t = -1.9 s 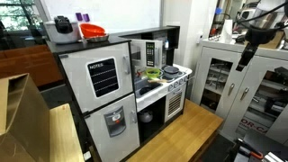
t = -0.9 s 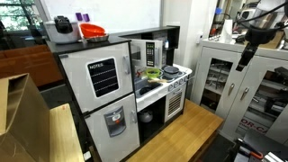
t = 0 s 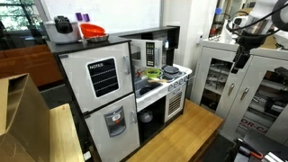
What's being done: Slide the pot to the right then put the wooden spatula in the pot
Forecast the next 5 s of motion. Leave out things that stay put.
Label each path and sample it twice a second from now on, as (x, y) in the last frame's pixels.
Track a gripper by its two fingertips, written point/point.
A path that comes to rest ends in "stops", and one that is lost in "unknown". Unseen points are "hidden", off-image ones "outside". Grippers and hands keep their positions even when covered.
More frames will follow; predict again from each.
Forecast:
gripper: (236, 62)/(234, 72) (212, 62)/(215, 73) (207, 64)/(212, 74) (206, 64)/(211, 74) (191, 60)/(196, 70) (176, 58)/(181, 67) (175, 58)/(180, 67) (173, 59)/(176, 68) (171, 64)/(175, 73) (167, 66)/(172, 73) (165, 70)/(170, 77)

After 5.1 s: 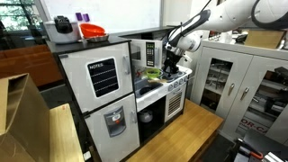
gripper: (165, 71)/(169, 77) (165, 74)/(167, 76) (167, 74)/(167, 74) (170, 70)/(170, 70) (168, 71)/(168, 72) (169, 67)/(170, 68) (169, 66)/(172, 70) (167, 69)/(169, 75) (164, 76)/(166, 83) stops

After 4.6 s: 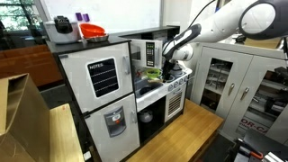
wooden spatula: (158, 81) (158, 81) (158, 81) (161, 76) (164, 71) (165, 65) (168, 62) (171, 64) (171, 65) stops
gripper: (163, 76)/(164, 83) (162, 77)/(164, 83) (162, 78)/(163, 81) (166, 76)/(166, 79) (169, 69)/(169, 71) (170, 64)/(170, 66) (173, 60)/(173, 63) (178, 63)/(177, 65) (176, 64)/(175, 65) (177, 63)/(175, 65) (178, 59)/(176, 62)

